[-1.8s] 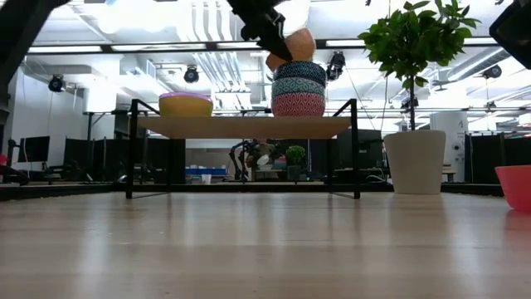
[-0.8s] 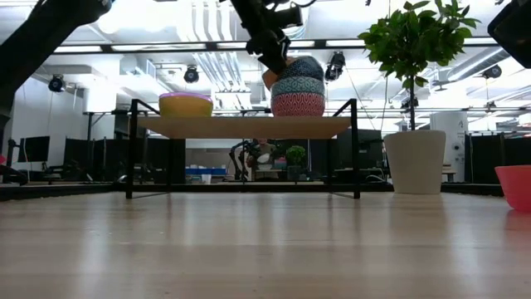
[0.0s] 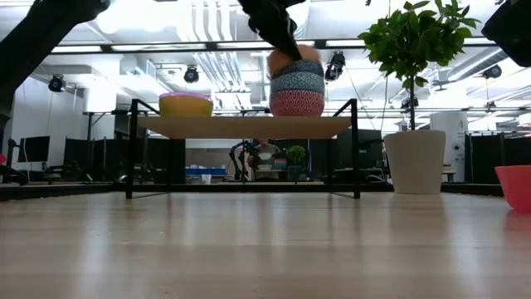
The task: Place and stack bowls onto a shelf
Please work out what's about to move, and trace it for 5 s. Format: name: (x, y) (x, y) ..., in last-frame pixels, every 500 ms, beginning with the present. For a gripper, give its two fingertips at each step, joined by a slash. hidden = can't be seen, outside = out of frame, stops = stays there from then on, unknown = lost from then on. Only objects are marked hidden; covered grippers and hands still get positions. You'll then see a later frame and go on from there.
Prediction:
red plastic bowl: (528, 188) (528, 188) (528, 188) (528, 188) (528, 188) (526, 187) (490, 169) (394, 27) (359, 19) (333, 28) (288, 35)
robot's left gripper: (300, 58)/(299, 57) (300, 58)/(300, 58) (297, 60)/(295, 59) (281, 21)/(279, 14) (266, 12)/(260, 1) (242, 6)/outside outside outside outside outside outside
robot's right gripper: outside/(494, 31) outside/(494, 31) outside/(494, 31) (448, 38)/(438, 68) (496, 119)/(502, 133) (521, 170)/outside (509, 181)/(509, 181) outside outside outside outside

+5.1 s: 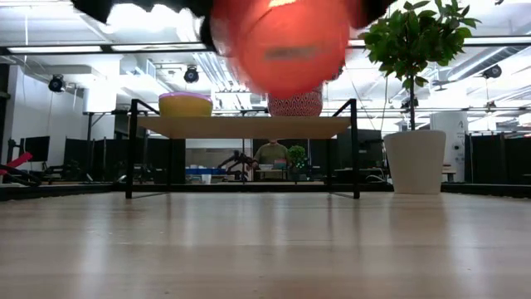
red plastic bowl: (281, 36) (180, 40) (180, 66) (186, 84) (187, 99) stops
robot's left gripper: outside (191, 23)/(191, 23) (192, 52)/(192, 52) (197, 78)/(197, 78) (200, 77)/(201, 75) (180, 33)/(176, 26) (138, 47)/(132, 40) (121, 66)/(114, 60) (123, 78)/(117, 72) (124, 86)/(118, 81) (124, 91)/(118, 85)
robot's right gripper: outside outside outside outside outside outside/(352, 12) (380, 59)/(363, 70) (413, 39)/(396, 50) (444, 36)/(431, 42) (489, 20)/(479, 25) (489, 47)/(480, 50)

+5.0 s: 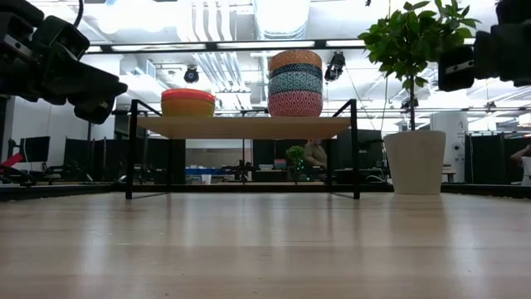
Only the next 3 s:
robot's right gripper: (489, 47)/(480, 50) (487, 59)/(478, 62) stops

